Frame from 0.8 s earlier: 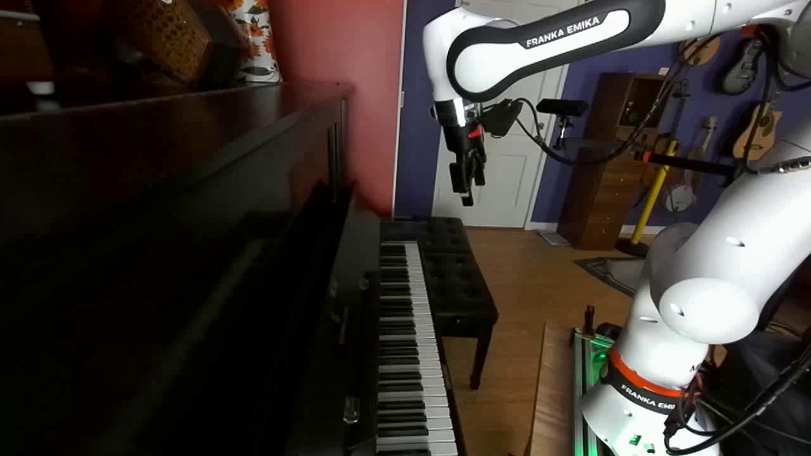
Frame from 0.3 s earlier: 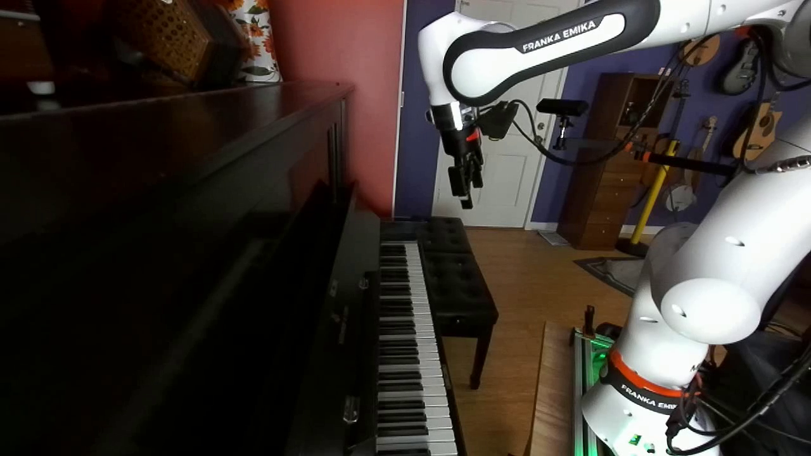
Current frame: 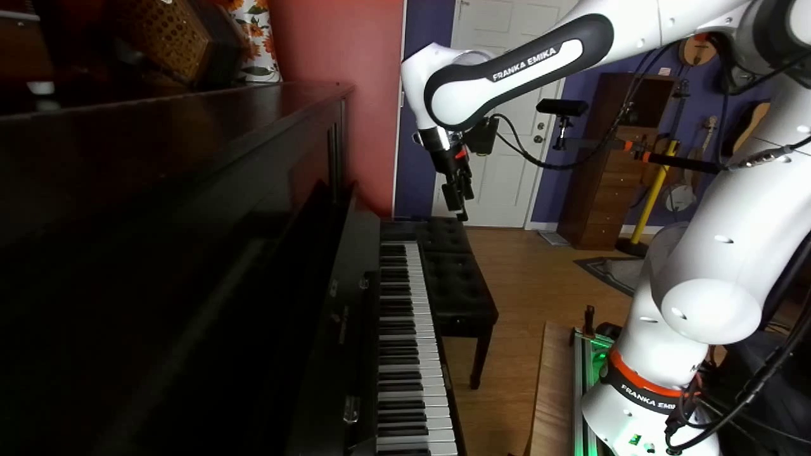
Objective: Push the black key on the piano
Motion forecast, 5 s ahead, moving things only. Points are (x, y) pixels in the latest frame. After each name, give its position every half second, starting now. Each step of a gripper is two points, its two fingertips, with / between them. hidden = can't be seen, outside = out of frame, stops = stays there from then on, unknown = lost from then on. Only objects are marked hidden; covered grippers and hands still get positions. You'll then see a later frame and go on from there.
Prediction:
gripper: (470, 200)/(465, 220) (451, 219)/(448, 237) (449, 218)/(446, 236) (437, 237)/(432, 253) (427, 244)/(421, 260) (427, 246)/(422, 262) (422, 259)/(418, 270) (413, 266)/(412, 268) (407, 268)/(407, 268) stops

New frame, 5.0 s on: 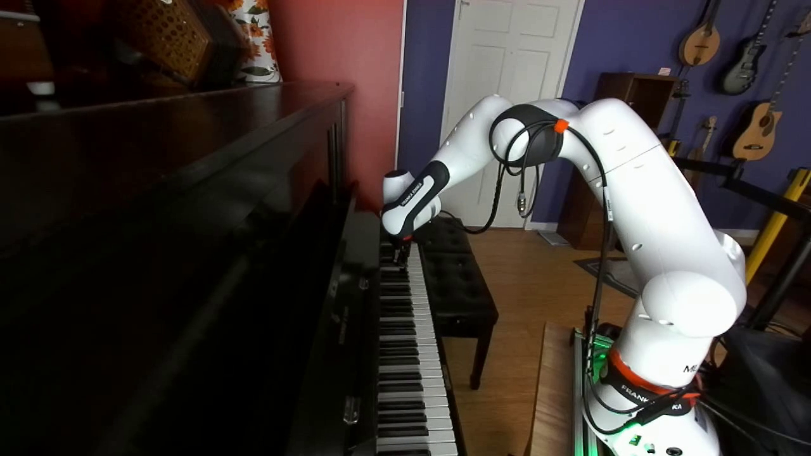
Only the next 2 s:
gripper: (404, 273)/(404, 273) (403, 272)/(403, 272) (401, 264)/(401, 265) (405, 242)/(399, 252) (416, 227)/(407, 242)

